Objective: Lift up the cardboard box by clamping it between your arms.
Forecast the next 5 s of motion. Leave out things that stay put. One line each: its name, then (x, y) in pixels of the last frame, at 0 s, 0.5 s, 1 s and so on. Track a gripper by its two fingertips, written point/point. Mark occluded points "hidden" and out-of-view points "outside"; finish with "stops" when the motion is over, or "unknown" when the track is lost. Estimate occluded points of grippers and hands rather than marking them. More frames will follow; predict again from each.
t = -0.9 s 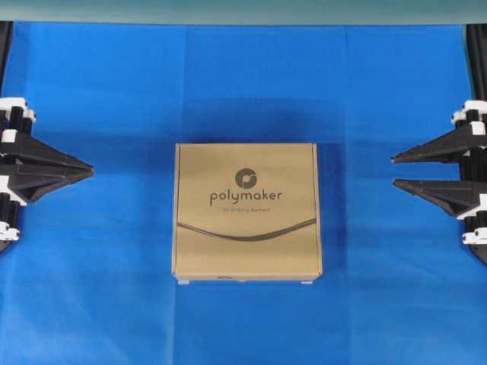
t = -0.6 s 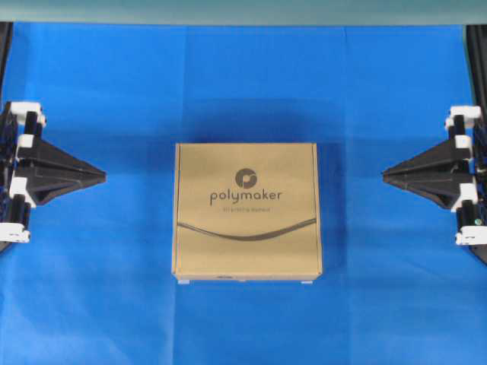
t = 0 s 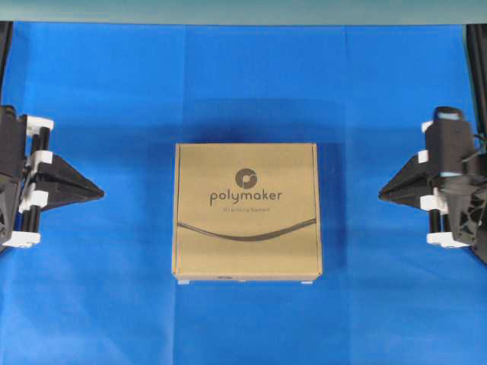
Polymaker cardboard box: (247, 211) (247, 211) (247, 211) (247, 211) (247, 211) (247, 211) (246, 211) (247, 205) (252, 188) (258, 161) (264, 133)
left gripper: (103, 192)/(103, 195) (113, 181)/(110, 221) (123, 181)/(123, 221) (148, 187)/(149, 225) (166, 188)/(168, 226) (173, 188)/(173, 226) (175, 186)/(174, 224) (173, 176)/(170, 216) (168, 155)/(164, 200) (156, 121)/(151, 173) (143, 85)/(138, 147)
right gripper: (378, 194)/(378, 198) (385, 176)/(384, 217) (383, 184)/(382, 222) (358, 188)/(357, 226) (335, 189)/(333, 226) (323, 189)/(323, 227) (318, 190)/(319, 228) (324, 182)/(325, 221) (340, 161)/(341, 206) (364, 130)/(366, 183) (388, 99)/(391, 160)

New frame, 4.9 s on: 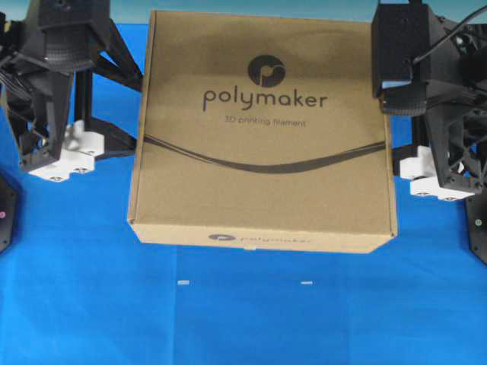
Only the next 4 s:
Polymaker cardboard box: (264, 132) (263, 135) (260, 146) (253, 176) (249, 194) (247, 206) (244, 210) stops
left gripper: (143, 85)/(138, 147) (144, 88)/(139, 149) (147, 102)/(143, 159) (157, 140)/(154, 188) (166, 165)/(163, 206) (172, 180)/(171, 219) (173, 185)/(172, 223) (176, 187)/(174, 224) (177, 185)/(176, 222)
right gripper: (388, 99)/(391, 160) (387, 101)/(389, 161) (377, 113)/(379, 170) (351, 145)/(353, 193) (334, 169)/(336, 210) (324, 183)/(325, 222) (317, 188)/(319, 225) stops

